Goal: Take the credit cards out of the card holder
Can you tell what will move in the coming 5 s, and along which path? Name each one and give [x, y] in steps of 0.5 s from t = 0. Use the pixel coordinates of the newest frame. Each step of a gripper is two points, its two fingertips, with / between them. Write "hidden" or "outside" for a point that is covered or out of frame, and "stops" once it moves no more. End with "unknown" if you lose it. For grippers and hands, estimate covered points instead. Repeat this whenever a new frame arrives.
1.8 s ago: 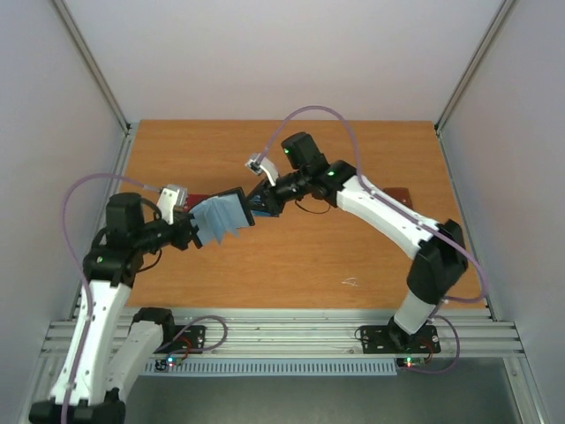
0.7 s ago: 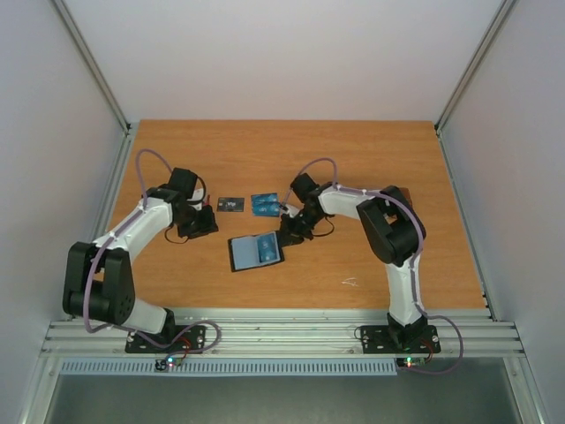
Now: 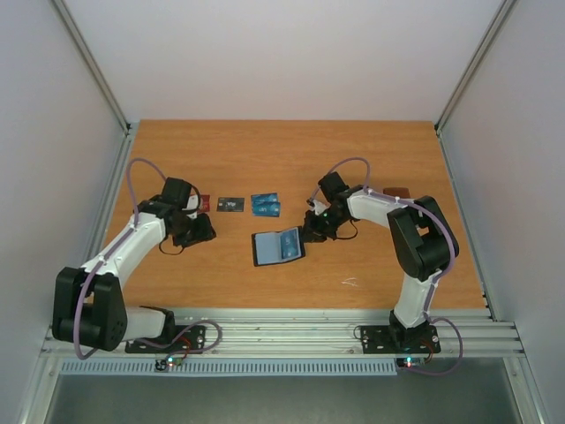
black card holder with clear sleeves: [278, 246] [275, 246] [273, 246] [269, 246] [267, 248] [266, 248] [267, 246] [268, 246] [268, 245] [268, 243] [267, 239]
robot's left gripper: [202, 238]/[215, 234] [203, 237]/[217, 233] [190, 239]/[204, 234] [175, 246]/[189, 239] [162, 247]/[175, 238] [153, 253]/[165, 242] [157, 252]/[168, 241] [158, 252]/[169, 241] [159, 250]/[170, 239] [164, 248]/[173, 237] [167, 245]/[176, 234]
robot's right gripper: [299, 240]/[299, 240] [294, 235]/[295, 235] [290, 237]/[293, 237] [284, 234]/[288, 235] [285, 238]/[288, 239] [287, 241]/[287, 241] [286, 235]/[286, 235] [287, 235]/[287, 235] [286, 234]/[286, 234] [285, 231]/[285, 231] [284, 229]/[284, 229]

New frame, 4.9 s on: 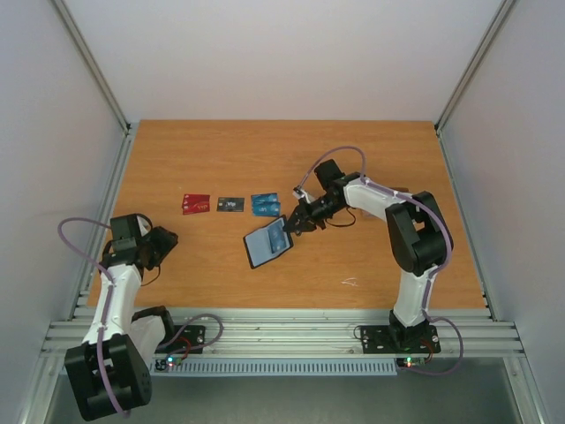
black card holder with clear sleeves: [268, 242] [258, 216] [247, 211] [267, 237] [278, 253] [282, 256] stops
robot's left gripper: [166, 246]/[175, 235] [193, 213]/[199, 206] [225, 203]/[230, 202] [221, 207]/[228, 206] [219, 210]/[226, 209] [218, 213]/[225, 212] [218, 213]/[225, 212] [185, 218]/[203, 211] [141, 223]/[171, 210] [142, 215]/[174, 208] [167, 201]/[199, 200]
robot's right gripper: [285, 230]/[285, 230] [276, 209]/[276, 209] [266, 204]/[266, 204] [279, 223]/[279, 223] [297, 243]/[297, 243] [303, 251]/[303, 251] [304, 252]/[311, 252] [343, 195]/[369, 192] [381, 200]/[411, 198] [384, 200]/[414, 197] [375, 195]/[404, 189]

